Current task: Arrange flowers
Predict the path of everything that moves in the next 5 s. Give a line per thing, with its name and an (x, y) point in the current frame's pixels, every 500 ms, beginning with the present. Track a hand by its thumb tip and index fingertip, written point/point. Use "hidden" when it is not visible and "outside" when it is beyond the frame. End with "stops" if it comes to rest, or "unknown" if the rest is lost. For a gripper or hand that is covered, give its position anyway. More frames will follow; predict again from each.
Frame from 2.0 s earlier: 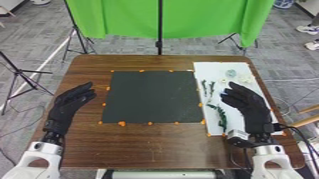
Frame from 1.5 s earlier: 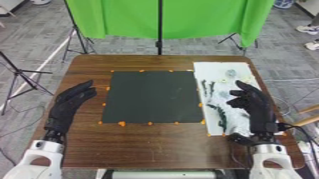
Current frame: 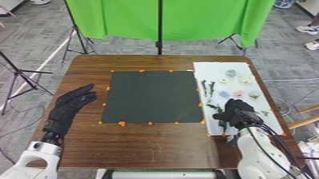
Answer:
curved green leafy sprig: (219, 116) (219, 118) (218, 117) (210, 104) (159, 100) (129, 95) (122, 106) stops
left robot hand: (96, 97)/(93, 86) (97, 98)/(94, 86) (97, 99)/(95, 87) (93, 97)/(90, 85) (65, 90)/(61, 78) (79, 100)/(77, 88) (85, 101)/(82, 90) (87, 101)/(84, 89) (86, 101)/(83, 90) (85, 102)/(82, 90) (81, 103)/(78, 91)
right robot hand: (214, 116)/(226, 108) (215, 119)/(223, 113) (215, 118)/(219, 114) (205, 101)/(210, 99) (155, 97)/(159, 93) (125, 92)/(129, 88) (119, 103)/(123, 99) (120, 102)/(124, 97) (121, 100)/(125, 93) (121, 97)/(127, 89) (145, 66)/(150, 55)

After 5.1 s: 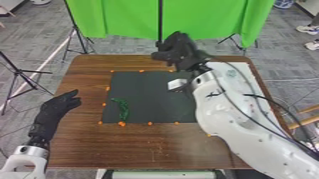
branching olive-green sprig with tufts: hidden (258, 118) (258, 118) (258, 116) (241, 103) (198, 82) (164, 86) (149, 95) (147, 101) (148, 102) (149, 106)
left robot hand: (80, 103)/(77, 91) (79, 103)/(76, 91) (80, 103)/(77, 91) (80, 104)/(77, 92) (81, 104)/(78, 92) (83, 105)/(81, 93) (87, 105)/(84, 94) (88, 105)/(86, 94) stops
right robot hand: (153, 56)/(158, 44) (232, 74)/(245, 69) (254, 105)/(266, 101) (253, 114)/(263, 111) (237, 101)/(245, 101) (195, 81)/(201, 82) (162, 85)/(168, 84) (147, 96)/(153, 93) (144, 100)/(151, 97) (143, 99)/(151, 94) (144, 99)/(153, 94)

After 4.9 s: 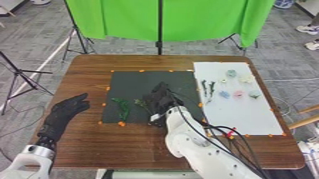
forked dark green sprig: (208, 91) (208, 91) (208, 91) (208, 91) (208, 91) (208, 91) (208, 91) (208, 91) (206, 92) (204, 90) (191, 91)
right robot hand: (143, 98)/(152, 93) (148, 103)/(157, 98) (143, 108)/(154, 102) (157, 101)/(168, 95) (177, 91)/(188, 86) (196, 81)/(208, 76) (199, 85)/(209, 80) (201, 89)/(210, 85) (199, 93)/(204, 89) (198, 89)/(202, 86) (185, 86)/(190, 84)

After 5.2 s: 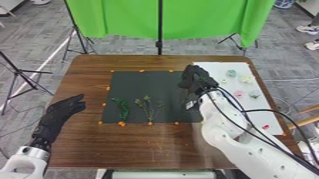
forked dark green sprig: (184, 91) (173, 105) (170, 109) stops
left robot hand: (85, 107)/(83, 95) (85, 107)/(84, 95) (86, 107)/(84, 95) (86, 107)/(85, 95) (87, 107)/(85, 95) (87, 107)/(85, 95) (87, 107)/(85, 95) (87, 107)/(85, 95) (87, 107)/(86, 95) (86, 106)/(84, 94) (75, 106)/(73, 94)
right robot hand: (179, 86)/(184, 83) (169, 100)/(174, 96) (166, 107)/(171, 102) (167, 109)/(171, 103) (167, 110)/(171, 102) (166, 106)/(172, 97) (180, 96)/(187, 87) (219, 81)/(229, 77) (221, 94)/(228, 91) (220, 90)/(225, 90) (199, 72)/(203, 71)

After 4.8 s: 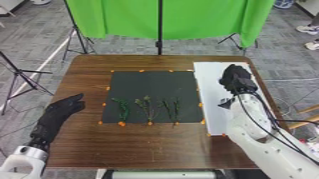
light blue flower: hidden (168, 58) (116, 79) (102, 99) (106, 102) (111, 105) stops
left robot hand: (84, 106)/(82, 94) (62, 105)/(59, 92) (54, 104)/(48, 92) (68, 102)/(62, 90) (73, 101)/(68, 89) (74, 100)/(69, 88) (71, 102)/(66, 89) (64, 106)/(58, 93) (61, 108)/(57, 96) (63, 109)/(58, 97) (64, 110)/(60, 98)
right robot hand: (220, 82)/(225, 83) (167, 59)/(171, 54) (116, 80)/(115, 74) (104, 100)/(100, 95) (107, 103)/(103, 97) (109, 103)/(103, 95) (110, 101)/(106, 89) (143, 75)/(148, 58) (200, 78)/(210, 68) (221, 86)/(229, 79) (231, 92)/(236, 88)

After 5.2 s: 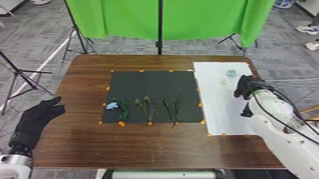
pink flower: hidden hidden hidden (138, 81) (116, 89) (116, 88) (117, 89) (119, 91) (120, 92) (121, 94) (123, 94)
left robot hand: (65, 110)/(60, 98) (64, 112)/(60, 99) (66, 110)/(62, 98) (68, 108)/(65, 96) (74, 106)/(71, 94) (79, 105)/(74, 92) stops
right robot hand: (235, 95)/(239, 91) (235, 93)/(239, 90) (190, 86)/(192, 82) (139, 83)/(139, 77) (118, 91)/(116, 86) (118, 90)/(118, 84) (121, 91)/(120, 82) (124, 92)/(122, 83) (124, 94)/(122, 86) (124, 96)/(121, 89) (125, 96)/(121, 90)

